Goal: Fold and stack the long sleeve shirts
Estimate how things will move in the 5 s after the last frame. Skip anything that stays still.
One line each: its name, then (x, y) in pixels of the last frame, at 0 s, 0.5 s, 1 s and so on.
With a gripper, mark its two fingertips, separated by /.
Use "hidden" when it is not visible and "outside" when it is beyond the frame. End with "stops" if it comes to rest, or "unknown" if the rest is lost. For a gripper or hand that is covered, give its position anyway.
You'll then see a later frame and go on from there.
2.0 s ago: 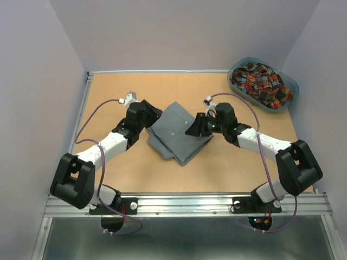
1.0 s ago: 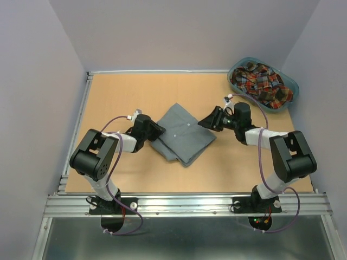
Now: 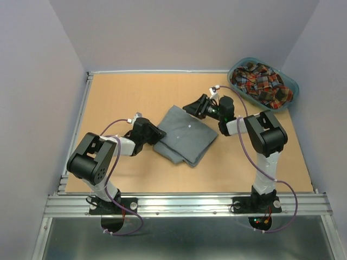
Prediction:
grey folded button-up shirt: (184, 136) (184, 136) (184, 136) (184, 136) (180, 137) (172, 138) (170, 139) (170, 139) (163, 135) (158, 130) (158, 128)
robot's left gripper: (162, 135)/(165, 133) (162, 136)/(165, 133) (161, 138)/(164, 135) (154, 133)/(160, 128) (157, 130)/(161, 127) (155, 107)/(162, 103) (147, 128)/(158, 121) (147, 155)/(152, 149) (142, 138)/(144, 138) (124, 118)/(138, 112) (153, 115)/(171, 118)
robot's right gripper: (182, 108)/(185, 111) (168, 109)/(171, 113) (176, 103)/(180, 107) (192, 106)/(199, 107) (203, 138)/(205, 138) (179, 159)/(187, 158) (186, 123)/(194, 122) (184, 131)/(191, 128) (188, 145)/(191, 145) (174, 147)/(184, 146) (207, 125)/(221, 130)

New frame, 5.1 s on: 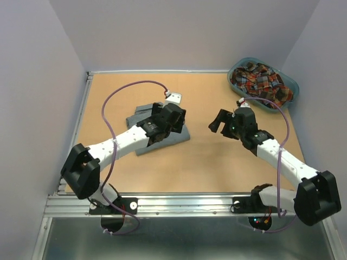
grey folded button-up shirt: (158, 128) (157, 127) (157, 127) (155, 127) (156, 128) (157, 130) (158, 131) (166, 133) (189, 126) (217, 101) (231, 94)
robot's left gripper: (159, 118)/(177, 123) (176, 134)/(187, 144) (182, 137)/(184, 139) (181, 139)/(181, 139) (178, 144)/(178, 144) (178, 145)/(178, 145) (179, 144)/(180, 144) (160, 126)/(177, 131) (122, 115)/(141, 113) (116, 115)/(136, 112) (115, 116)/(134, 112)
robot's right gripper: (209, 126)/(223, 131) (216, 128)/(231, 134) (218, 129)/(232, 135) (212, 133)/(226, 140) (191, 130)/(200, 140) (171, 127)/(178, 136) (167, 132)/(170, 135) (178, 135)/(178, 135) (199, 124)/(199, 124) (229, 90)/(229, 90) (236, 85)/(236, 85)

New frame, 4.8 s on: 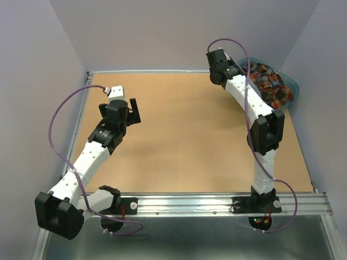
grey folded button-up shirt: (239, 82) (220, 111) (204, 117) (201, 119) (200, 120) (203, 121) (203, 121) (203, 121) (205, 124) (225, 125) (232, 126)
robot's left gripper: (115, 116)/(135, 112) (114, 116)/(133, 112) (112, 115)/(131, 111) (116, 114)/(134, 109) (159, 118)/(170, 114) (179, 119)/(182, 118) (170, 125)/(180, 120) (171, 128)/(180, 123) (174, 129)/(177, 128) (193, 131)/(196, 131) (203, 139)/(213, 138)
robot's right gripper: (247, 75)/(247, 75) (209, 115)/(209, 115) (188, 128)/(192, 121) (174, 126)/(183, 119) (197, 128)/(200, 128) (189, 143)/(193, 143) (188, 140)/(198, 138) (218, 108)/(229, 110) (227, 122)/(228, 123) (236, 115)/(246, 119) (233, 121)/(246, 124)

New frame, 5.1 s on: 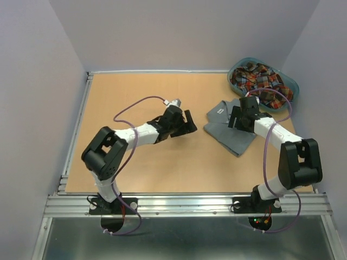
grey folded button-up shirt: (232, 126) (229, 127) (219, 127) (219, 127) (219, 127) (215, 125) (166, 109) (116, 91) (116, 90) (114, 88) (113, 87)
robot's left gripper: (183, 132)/(197, 129) (136, 105)/(151, 101) (121, 109)/(137, 103) (168, 131)/(182, 129) (189, 135)/(201, 134) (194, 129)/(194, 129) (142, 107)/(142, 107) (90, 100)/(103, 94) (104, 111)/(109, 99) (107, 114)/(108, 106) (95, 102)/(97, 97)
robot's right gripper: (233, 125)/(247, 129) (230, 131)/(243, 135) (223, 122)/(235, 128) (233, 120)/(246, 128) (232, 119)/(247, 127) (232, 119)/(248, 127) (232, 119)/(248, 126) (228, 121)/(243, 126) (225, 121)/(240, 125) (223, 123)/(238, 127) (221, 125)/(236, 128)

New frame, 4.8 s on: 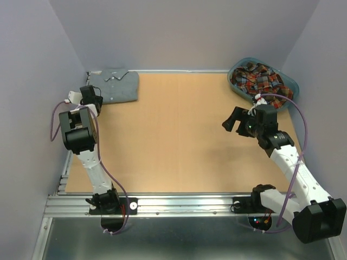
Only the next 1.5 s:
robot's left gripper: (98, 104)/(100, 99) (97, 109)/(102, 96) (70, 97)/(86, 84) (57, 129)/(79, 119)
robot's right gripper: (222, 124)/(237, 128) (223, 125)/(238, 128) (253, 109)/(272, 116) (283, 123)/(304, 133)

